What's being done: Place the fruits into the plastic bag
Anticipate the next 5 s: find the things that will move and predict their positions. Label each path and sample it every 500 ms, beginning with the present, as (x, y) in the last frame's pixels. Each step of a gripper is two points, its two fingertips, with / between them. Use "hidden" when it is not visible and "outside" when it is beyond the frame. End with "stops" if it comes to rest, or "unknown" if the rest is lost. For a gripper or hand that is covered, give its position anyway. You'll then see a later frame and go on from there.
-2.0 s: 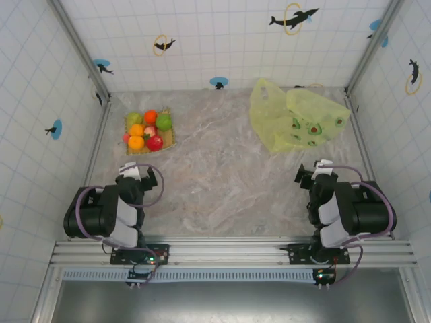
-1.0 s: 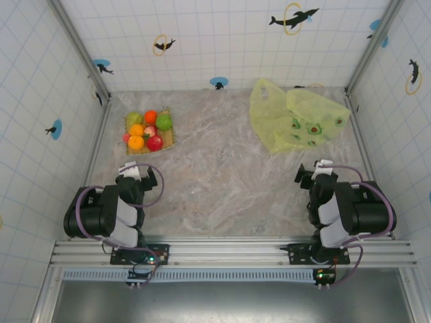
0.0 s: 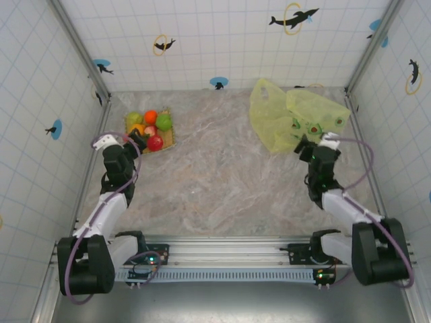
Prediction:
yellow-green plastic bag: (294, 118) (294, 118) (289, 117) (280, 127) (271, 147) (265, 158) (265, 158) (267, 159) (267, 159) (263, 159) (262, 158)
robot's left gripper: (119, 143)/(136, 130) (152, 144)/(169, 133) (154, 150)/(172, 140) (154, 151)/(172, 141) (191, 154)/(209, 149) (210, 151)/(229, 155) (233, 141)/(250, 159) (243, 134)/(251, 151) (250, 140)/(250, 140) (238, 132)/(238, 132) (235, 139)/(235, 139)
robot's right gripper: (305, 135)/(328, 144) (272, 126)/(293, 128) (275, 121)/(279, 122) (257, 154)/(258, 153) (263, 156)/(277, 155) (261, 148)/(274, 150) (265, 146)/(277, 149) (273, 153)/(285, 157) (275, 150)/(287, 154) (261, 155)/(273, 156) (249, 165)/(261, 164)

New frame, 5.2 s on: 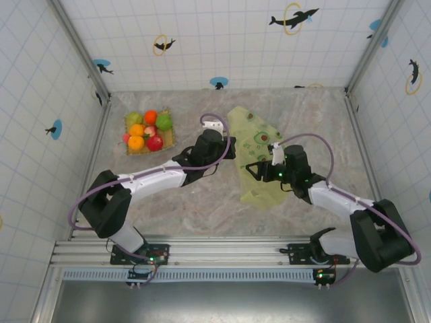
robot's left gripper: (235, 139)/(235, 139) (236, 141)/(236, 141) (235, 143)/(235, 143) (235, 143)/(235, 143) (232, 146)/(232, 146) (217, 150)/(217, 150) (224, 150)/(224, 150) (227, 152)/(227, 152) (228, 153)/(228, 153) (230, 154)/(230, 154) (233, 152)/(233, 152)
robot's right gripper: (246, 167)/(258, 165) (238, 176)/(249, 174) (235, 172)/(247, 170) (233, 182)/(246, 179) (248, 179)/(249, 179) (267, 166)/(267, 166) (259, 175)/(267, 172) (240, 174)/(255, 165) (236, 175)/(250, 165) (231, 172)/(246, 164) (238, 169)/(246, 166)

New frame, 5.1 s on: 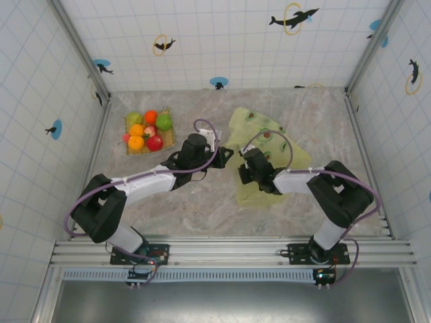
yellow-green plastic bag: (265, 157) (261, 155) (257, 153) (257, 153) (257, 153) (256, 154) (257, 157) (260, 161) (261, 162) (259, 160) (258, 159)
robot's left gripper: (233, 152)/(233, 152) (223, 152)/(223, 152) (215, 158)/(215, 158) (207, 165)/(212, 165) (199, 153)/(219, 158) (211, 124)/(233, 136) (229, 128)/(229, 128) (237, 128)/(237, 128) (239, 129)/(239, 129) (233, 136)/(235, 136) (215, 128)/(235, 136)
robot's right gripper: (241, 167)/(246, 166) (260, 157)/(260, 157) (271, 149)/(271, 149) (285, 139)/(285, 139) (273, 145)/(273, 145) (268, 147)/(268, 147) (267, 147)/(267, 147) (252, 151)/(264, 145) (263, 149)/(269, 146) (274, 134)/(274, 134) (269, 139)/(269, 140)

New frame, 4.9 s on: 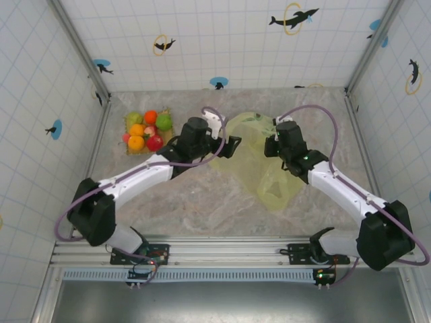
red apple: (154, 143) hidden hidden hidden hidden hidden hidden (240, 165) (242, 162) (246, 155) (246, 149)
robot's left gripper: (221, 130)/(240, 140) (157, 132)/(177, 125) (145, 156)/(162, 144) (149, 152)/(164, 140) (150, 150)/(164, 140) (151, 149)/(162, 141) (190, 147)/(201, 146) (236, 167)/(247, 172) (238, 164)/(249, 168) (242, 153)/(254, 158) (240, 145)/(256, 150)
robot's right gripper: (271, 138)/(271, 138) (264, 138)/(264, 138) (264, 139)/(264, 139) (264, 140)/(265, 140) (265, 139)/(265, 139) (266, 140)/(266, 140) (266, 144)/(267, 144) (260, 145)/(260, 145) (262, 141)/(262, 141) (258, 141)/(259, 141) (257, 143)/(257, 143)

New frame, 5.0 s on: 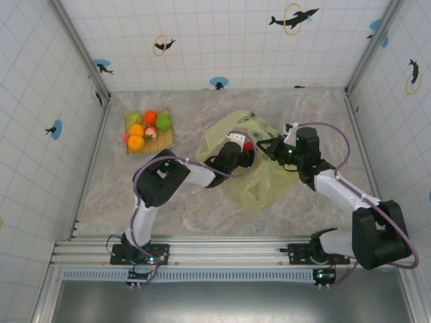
yellow-green plastic bag: (251, 159) (252, 159) (258, 161) (259, 160) (259, 159) (257, 157) (255, 156) (253, 155) (253, 155) (255, 155) (259, 153)
red apple: (246, 149) (251, 152) (259, 157) (261, 156) (262, 154) (261, 152) (259, 151) (257, 150) stops
yellow-orange citrus fruit: (136, 143) (136, 143) (136, 143) (136, 143) hidden hidden hidden hidden hidden hidden (238, 152)
robot's left gripper: (240, 145)/(256, 150) (237, 153)/(255, 158) (240, 167)/(253, 174) (244, 177)/(253, 186) (214, 134)/(224, 138) (133, 129)/(152, 119) (128, 150)/(146, 142) (129, 148)/(144, 142) (131, 148)/(144, 143) (188, 144)/(200, 145) (232, 155)/(244, 160)
robot's right gripper: (257, 143)/(257, 143) (260, 144)/(260, 144) (265, 150)/(265, 150) (266, 146)/(266, 146) (264, 142)/(264, 142) (255, 139)/(255, 139) (256, 141)/(256, 141) (258, 141)/(258, 141) (258, 141)/(258, 141) (255, 143)/(256, 143) (254, 135)/(254, 135)

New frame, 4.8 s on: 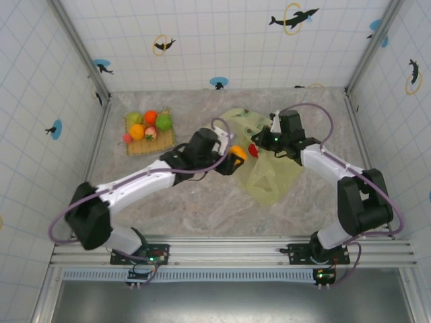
yellow-orange citrus fruit: (238, 154) (239, 148) (240, 141) (252, 159) (263, 178) stops
robot's left gripper: (230, 155)/(242, 161) (229, 148)/(242, 152) (230, 137)/(245, 141) (230, 139)/(248, 145) (238, 153)/(252, 161) (230, 153)/(241, 162) (160, 111)/(179, 105) (143, 132)/(161, 124) (142, 141)/(157, 133) (144, 139)/(158, 132) (147, 136)/(158, 131)

